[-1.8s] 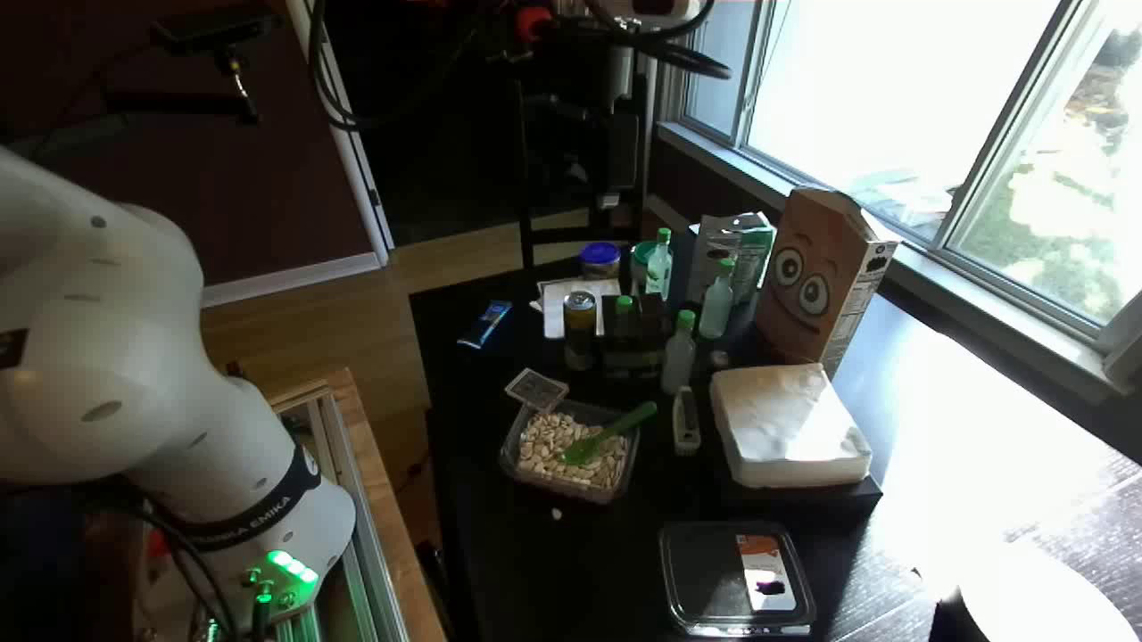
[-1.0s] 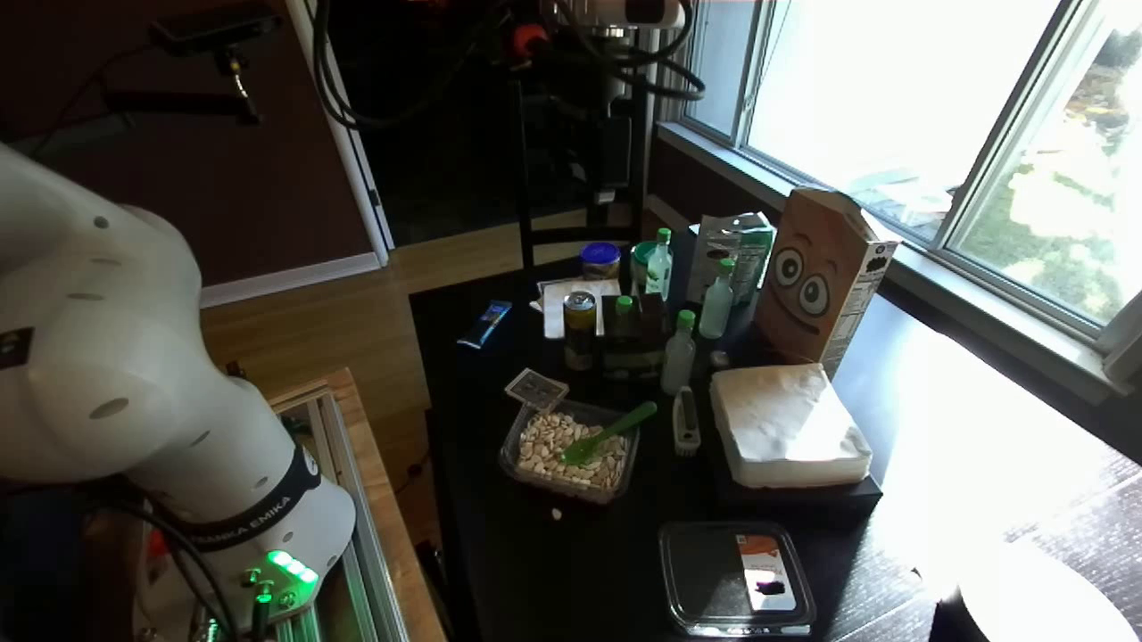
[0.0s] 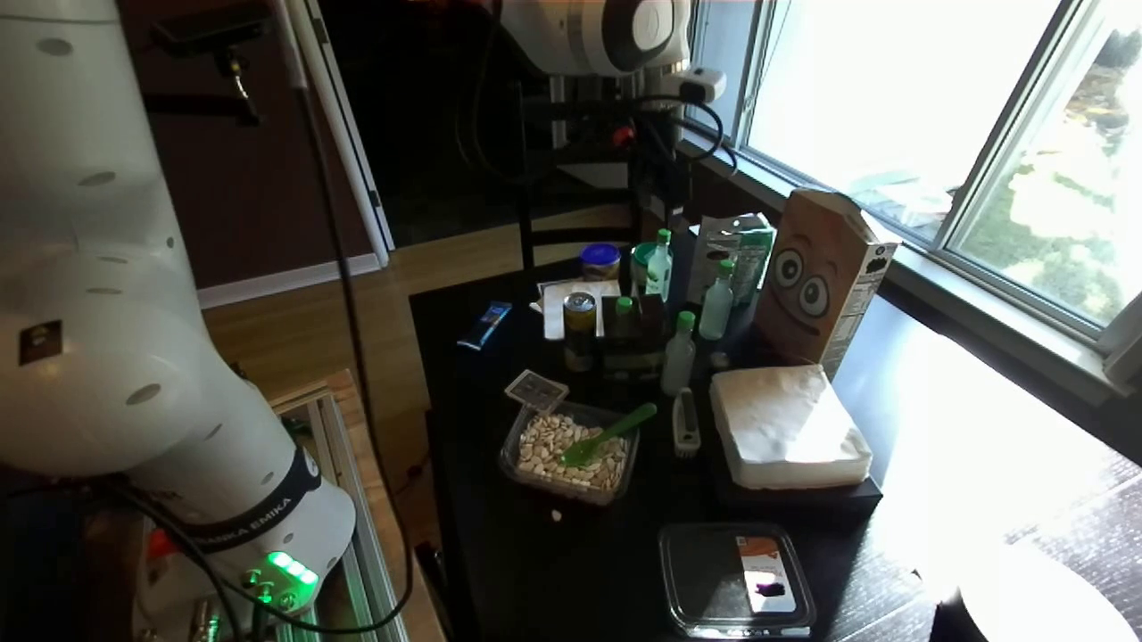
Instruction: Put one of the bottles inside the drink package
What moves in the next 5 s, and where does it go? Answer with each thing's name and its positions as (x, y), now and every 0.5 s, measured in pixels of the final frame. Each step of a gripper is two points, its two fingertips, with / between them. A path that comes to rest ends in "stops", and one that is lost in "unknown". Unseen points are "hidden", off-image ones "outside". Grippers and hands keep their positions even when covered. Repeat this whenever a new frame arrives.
clear bottle with green cap: (717, 300) (717, 300) (717, 300) (717, 300) (717, 300) (717, 300) (717, 300) (717, 300) (719, 301) (724, 290) (733, 253)
gripper: (673, 226)/(647, 206) (673, 221)/(647, 201) (673, 222)/(648, 201) (700, 233)/(675, 210) (730, 251)/(706, 230) (742, 286)/(720, 266) (728, 293)/(712, 274) (729, 289)/(717, 270) (730, 289)/(724, 279) (734, 279)/(729, 272) (750, 230)/(744, 222)

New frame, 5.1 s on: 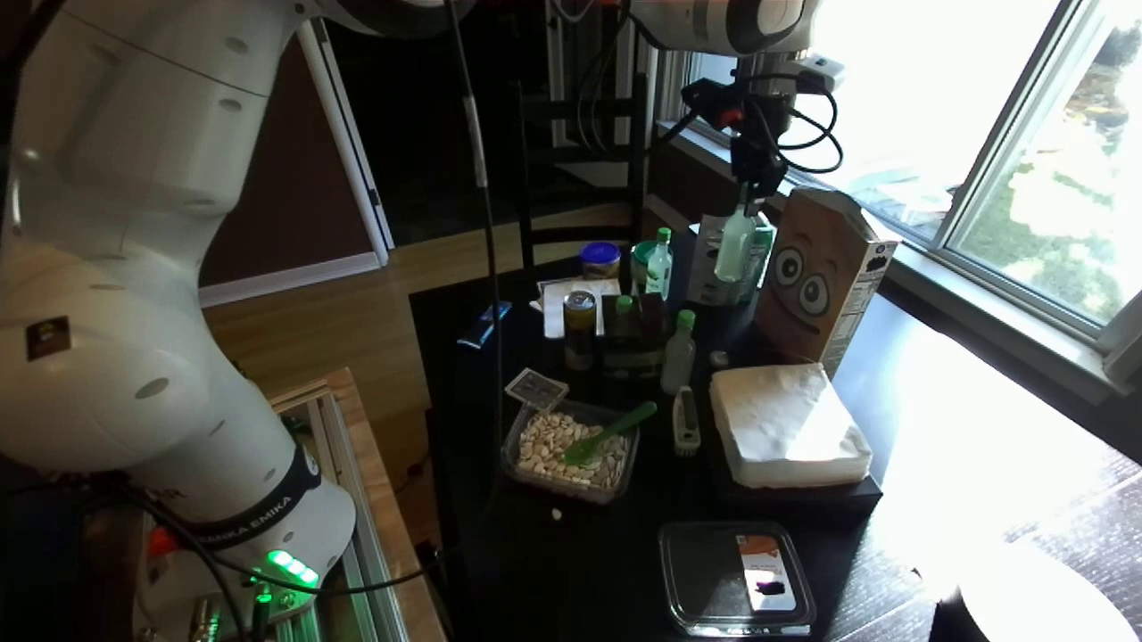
clear bottle with green cap: (735, 241) (690, 241) (652, 238) (641, 239) (648, 243) (660, 250) (668, 258) (659, 261) (649, 265) (643, 266) (640, 274)
gripper: (752, 215)/(745, 208) (712, 214)/(705, 207) (655, 220)/(650, 211) (663, 215)/(657, 206) (663, 222)/(659, 213) (674, 234)/(670, 225) (677, 236)/(673, 228) (668, 239)/(664, 231) (660, 244)/(656, 236) (655, 243)/(650, 235) (648, 252)/(643, 244)

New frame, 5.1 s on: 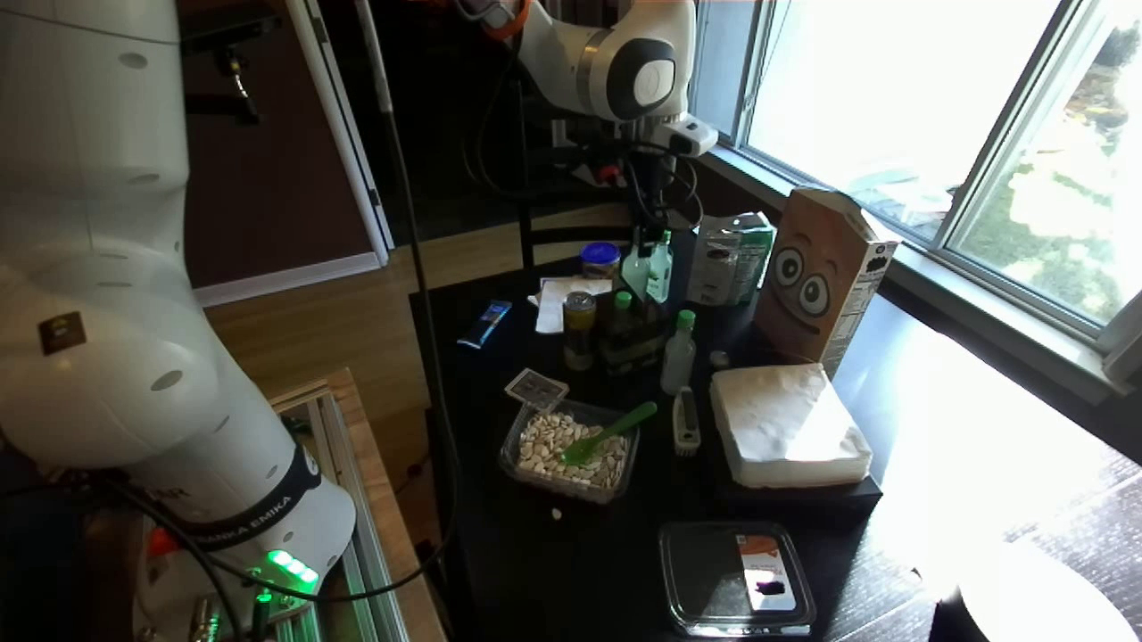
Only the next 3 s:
clear bottle with green cap: (639, 276) (636, 289) (634, 300) (638, 303) stops
gripper: (646, 256)/(641, 248) (632, 267)/(629, 259) (635, 276)/(632, 268) (650, 275)/(646, 266) (647, 281)/(644, 273) (647, 285)/(642, 272) (663, 261)/(652, 235)

